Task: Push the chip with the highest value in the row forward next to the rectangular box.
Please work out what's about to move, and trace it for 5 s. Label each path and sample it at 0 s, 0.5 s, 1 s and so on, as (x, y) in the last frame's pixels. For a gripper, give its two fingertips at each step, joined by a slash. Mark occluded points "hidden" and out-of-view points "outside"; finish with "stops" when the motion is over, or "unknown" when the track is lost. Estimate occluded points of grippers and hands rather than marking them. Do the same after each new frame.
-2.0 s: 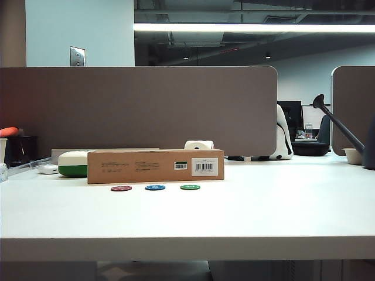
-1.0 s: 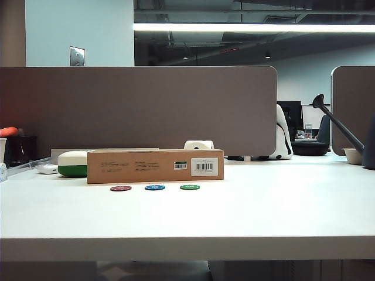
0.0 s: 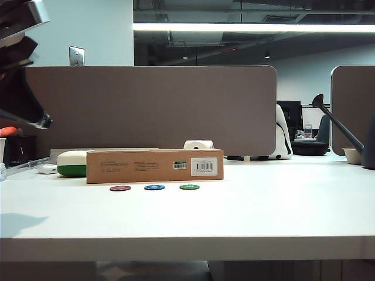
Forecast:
robot's left gripper: (50, 124)/(50, 124) (60, 100)/(60, 100) (60, 100)/(60, 100) (63, 89)/(63, 89) (64, 85)/(64, 85) (65, 93)/(65, 93) stops
robot's right gripper: outside (369, 52)/(369, 53) (248, 98)/(248, 99) (170, 153)/(171, 154) (153, 180)/(154, 180) (146, 184)/(147, 184) (152, 184)/(153, 185) (149, 192)/(150, 192) (151, 189)/(152, 189) (158, 187)/(158, 187) (162, 185)/(162, 185)

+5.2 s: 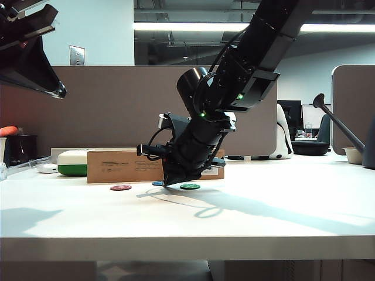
robot's left gripper: (65, 94)/(65, 94) (65, 94)/(65, 94) (65, 94)/(65, 94) (65, 94)/(65, 94) (65, 94)/(65, 94) (65, 93)/(65, 93) (60, 74)/(60, 74) outside outside outside outside
robot's right gripper: (163, 185)/(163, 185) (162, 184)/(163, 184) (161, 182)/(162, 182) (156, 184)/(156, 184) (151, 173)/(152, 173) (174, 116)/(175, 116) (197, 29)/(198, 30) outside outside stops

